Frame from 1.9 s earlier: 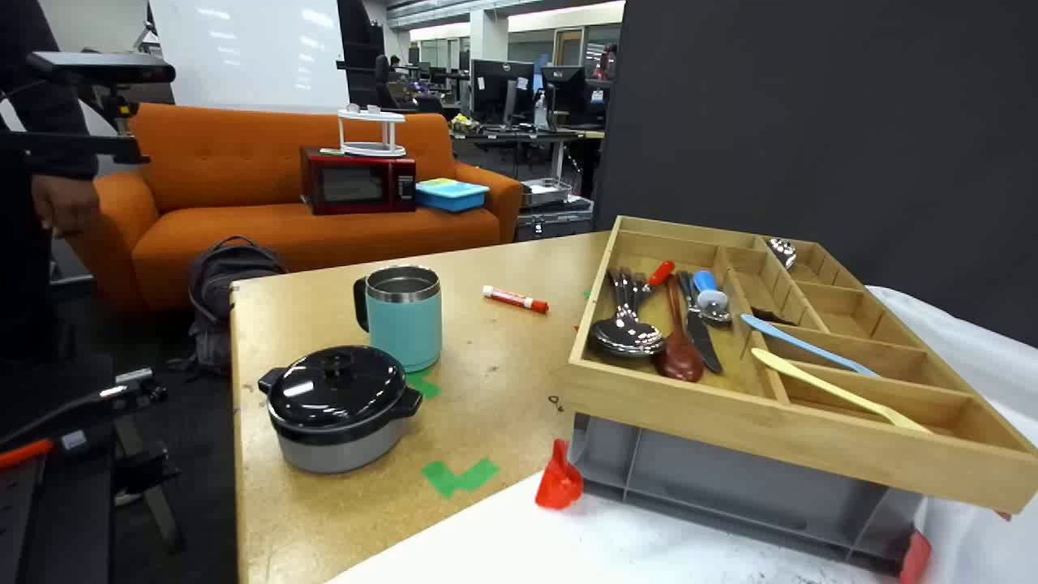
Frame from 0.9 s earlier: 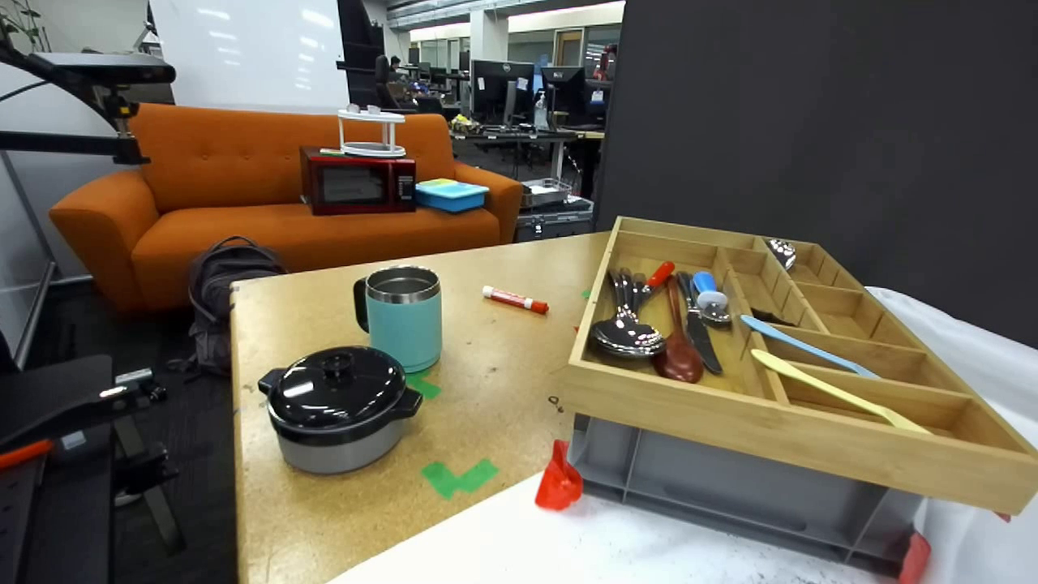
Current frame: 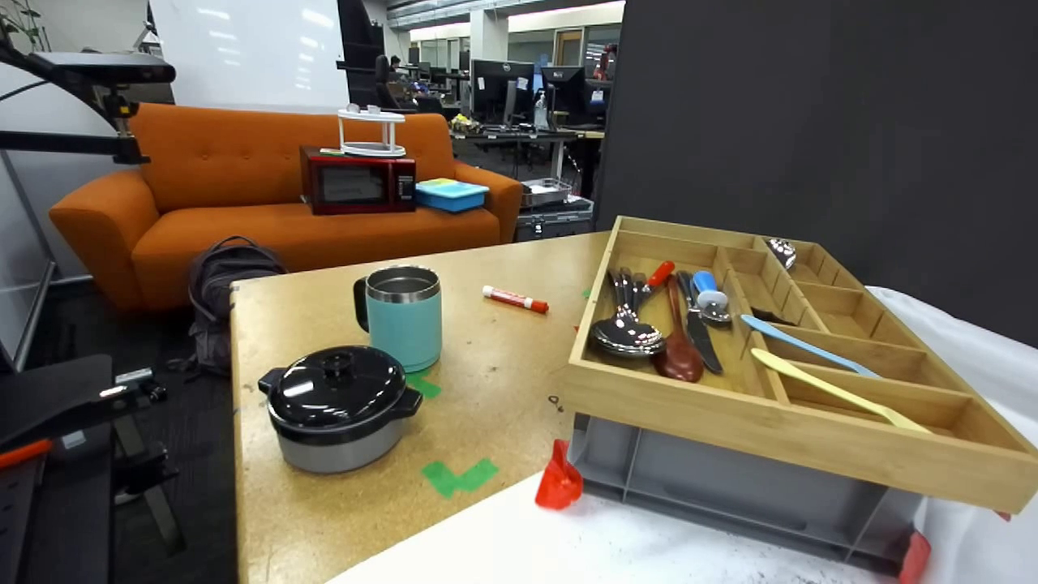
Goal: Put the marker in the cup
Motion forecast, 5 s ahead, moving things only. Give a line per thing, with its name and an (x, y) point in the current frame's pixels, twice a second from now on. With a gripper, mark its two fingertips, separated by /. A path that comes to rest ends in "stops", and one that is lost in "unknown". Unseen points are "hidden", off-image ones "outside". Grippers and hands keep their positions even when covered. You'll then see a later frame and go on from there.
gripper: outside (348, 3)/(366, 20) (382, 57)/(416, 54) (443, 124)/(469, 111) (463, 141)/(485, 127) (466, 177)/(487, 162) (501, 231)/(518, 214) (492, 270)/(509, 252) (484, 300)/(502, 280) (484, 306)/(497, 293) (487, 300)/(492, 295)

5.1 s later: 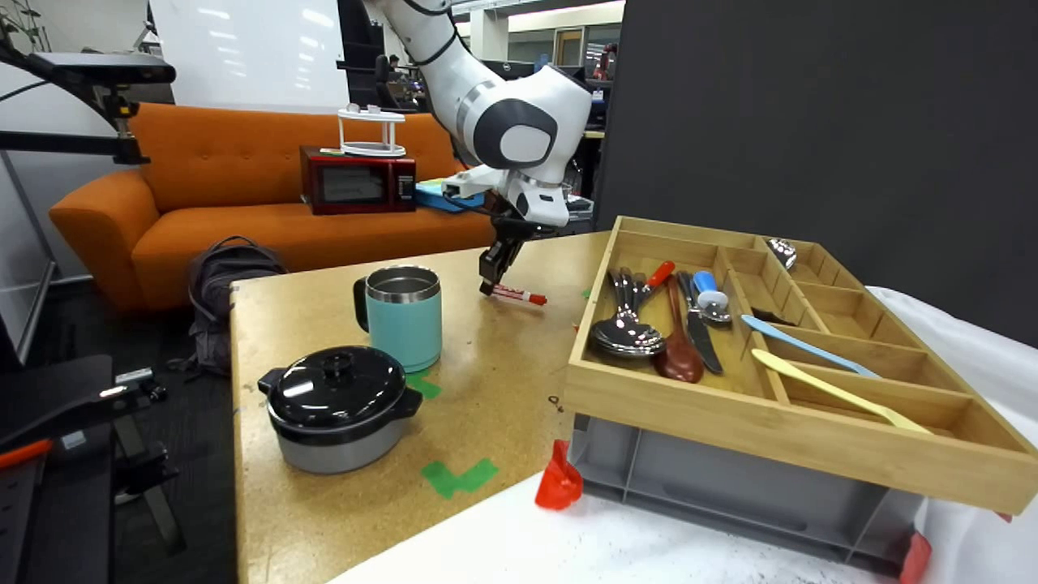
red and white marker: (514, 294) (510, 259) (505, 224) (498, 219) (492, 219) (467, 215) (412, 194) (374, 206) (380, 250) (394, 298) (399, 315)
gripper: (486, 294)/(491, 289) (486, 236)/(490, 231) (472, 215)/(478, 209) (449, 206)/(456, 200) (452, 209)/(460, 204) (431, 205)/(441, 201) (372, 161)/(383, 157) (332, 181)/(343, 178) (351, 226)/(361, 221) (368, 257)/(394, 242) (401, 218)/(440, 195)

